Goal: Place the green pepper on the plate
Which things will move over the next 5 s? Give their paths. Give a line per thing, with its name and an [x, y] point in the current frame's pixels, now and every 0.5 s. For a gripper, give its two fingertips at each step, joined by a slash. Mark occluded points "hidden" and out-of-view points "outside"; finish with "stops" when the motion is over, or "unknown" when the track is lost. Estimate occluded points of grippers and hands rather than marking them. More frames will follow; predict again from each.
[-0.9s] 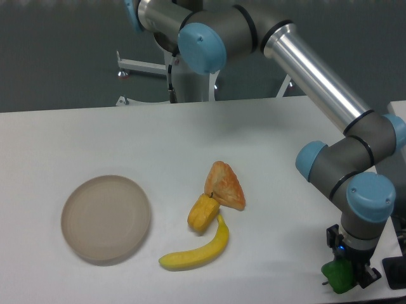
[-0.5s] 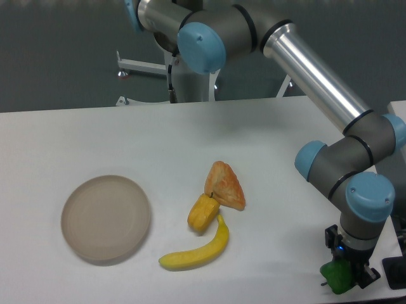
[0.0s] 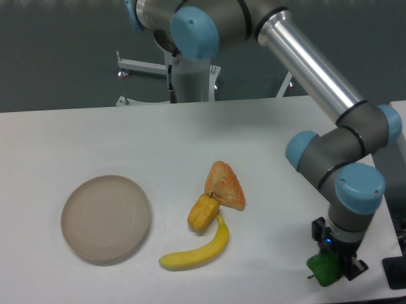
green pepper: [326, 268] [271, 246] [207, 219] [145, 221] [106, 222] [95, 221] [94, 220] [94, 221] [95, 222] stops
gripper: [341, 273]/[327, 257] [287, 249]/[272, 234] [219, 218]/[204, 207] [151, 217]/[135, 207] [114, 219]/[98, 210] [104, 222]/[91, 210] [106, 221]/[93, 209] [104, 223]/[92, 211] [105, 224]/[93, 211] [106, 225]/[94, 212] [108, 226]/[92, 209]

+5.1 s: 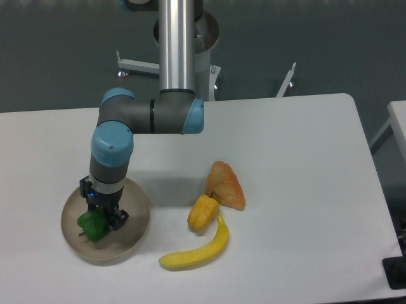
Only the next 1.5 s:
gripper: [108, 226]/[92, 209] [114, 228]/[92, 206] [142, 224]/[117, 202] [209, 211]/[184, 189]

